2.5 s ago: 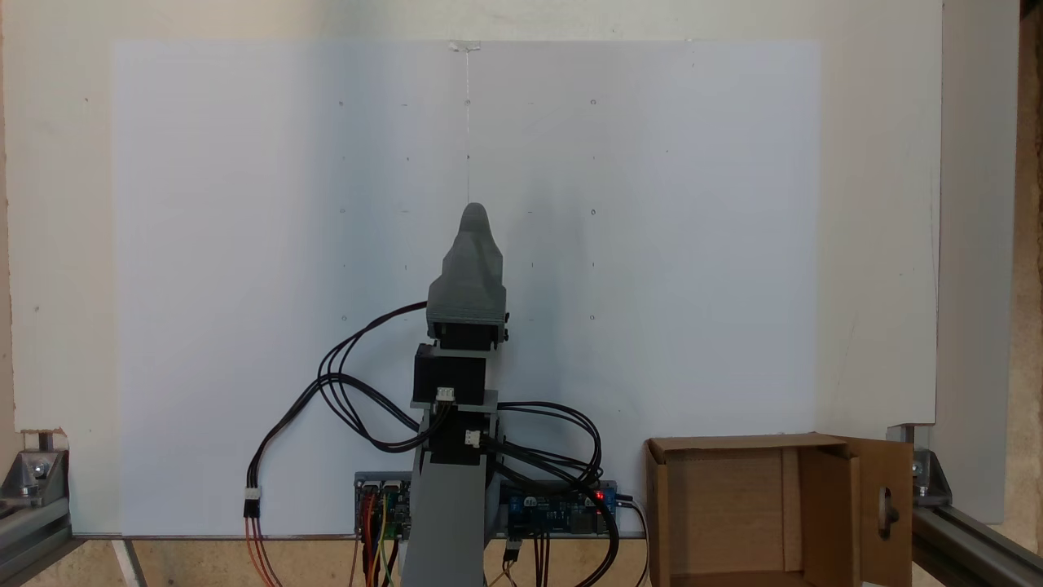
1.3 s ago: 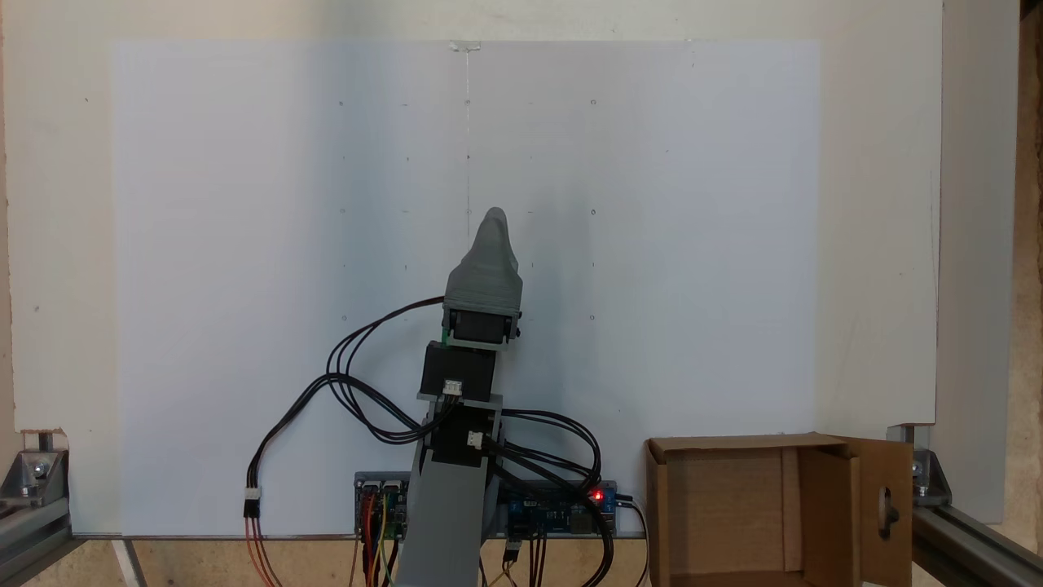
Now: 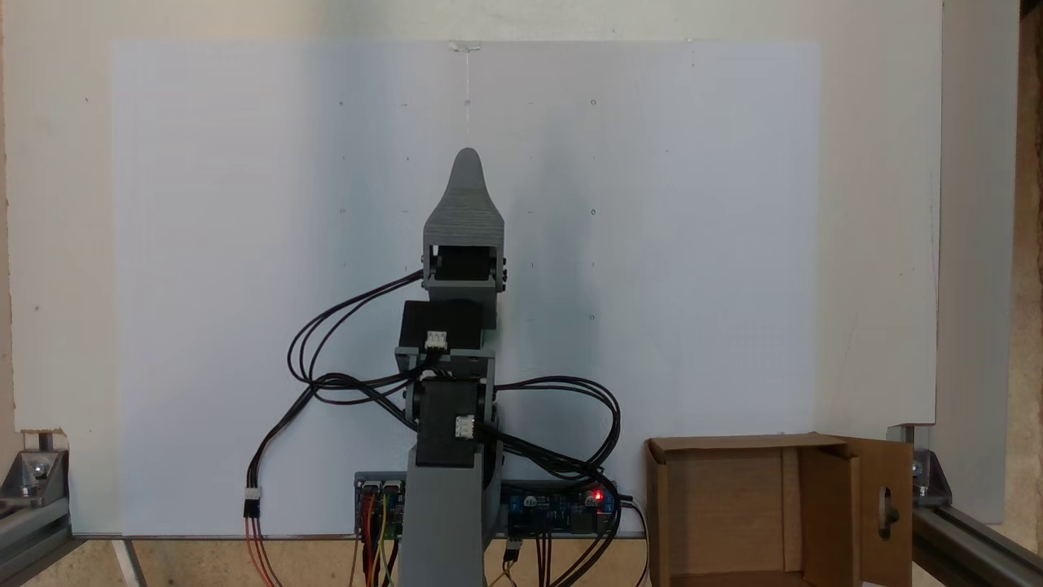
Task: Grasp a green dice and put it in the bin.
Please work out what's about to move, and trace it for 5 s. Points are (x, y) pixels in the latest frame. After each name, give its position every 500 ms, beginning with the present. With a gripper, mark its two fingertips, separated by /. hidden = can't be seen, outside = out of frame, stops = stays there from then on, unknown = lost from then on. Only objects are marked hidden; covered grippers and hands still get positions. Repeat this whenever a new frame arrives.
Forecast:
grey robot gripper: (468, 150)/(469, 218) (468, 212)/(466, 301) (470, 261)/(465, 352) (470, 274)/(465, 363) (473, 287)/(466, 374) (475, 290)/(466, 376) (476, 285)/(467, 371) (476, 279)/(468, 365) (476, 280)/(468, 361) (477, 278)/(468, 357) (477, 274)/(468, 351)

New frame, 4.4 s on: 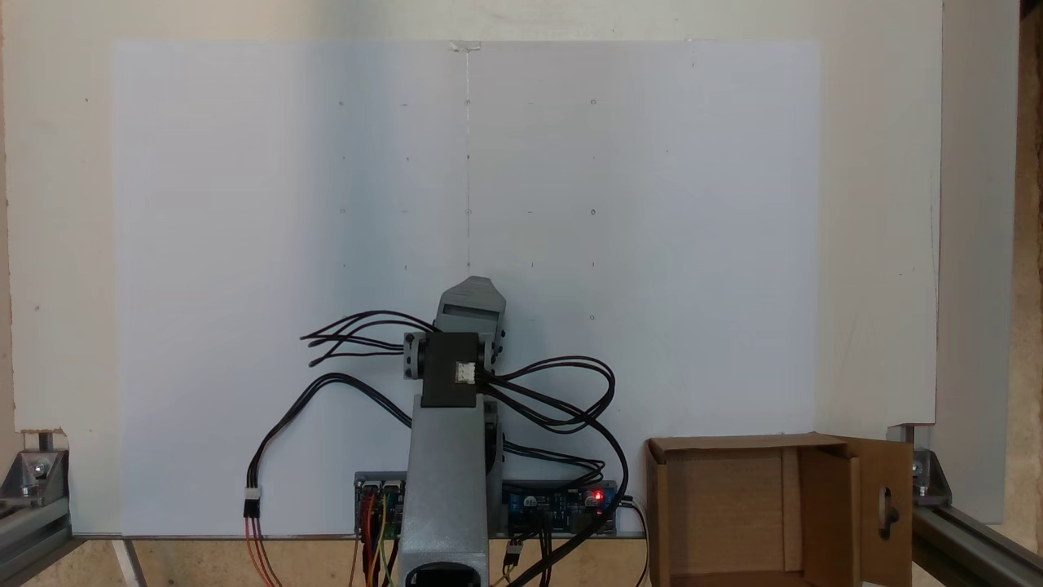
grey robot gripper: (477, 279)/(468, 359) (477, 275)/(468, 352) (475, 282)/(468, 351) (472, 303)/(468, 351) (462, 283)/(458, 329) (531, 278)/(514, 320) (644, 359)/(611, 382) (750, 486)/(705, 484) (802, 532)/(737, 521) (849, 509)/(762, 506) (753, 240)/(698, 295)

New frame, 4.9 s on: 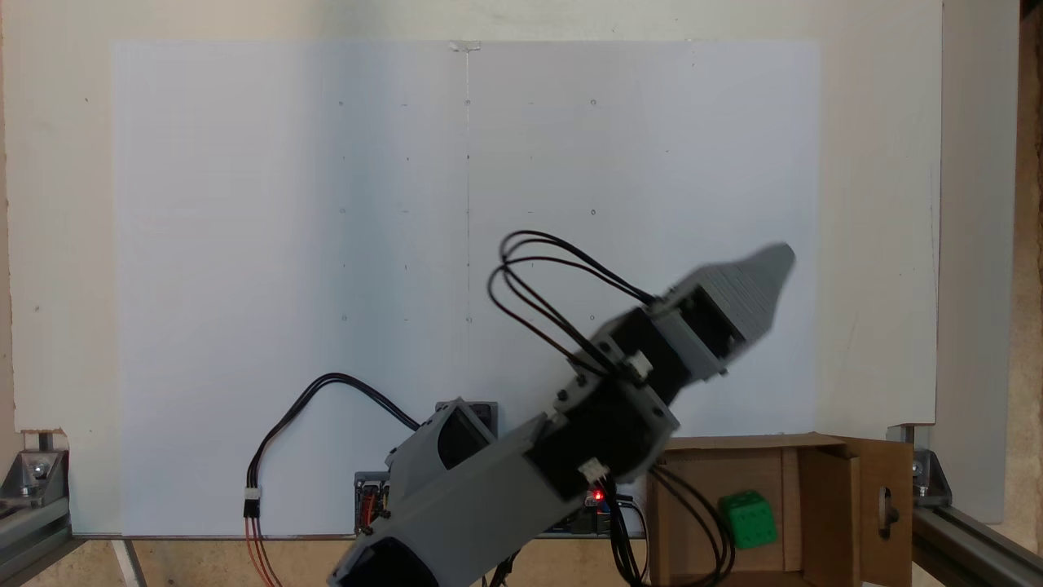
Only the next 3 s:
grey robot gripper: (789, 251)/(727, 305) (608, 193)/(581, 255) (464, 152)/(466, 214) (470, 179)/(471, 208) (468, 199)/(472, 206) (469, 209)/(473, 205) (469, 209)/(473, 205)

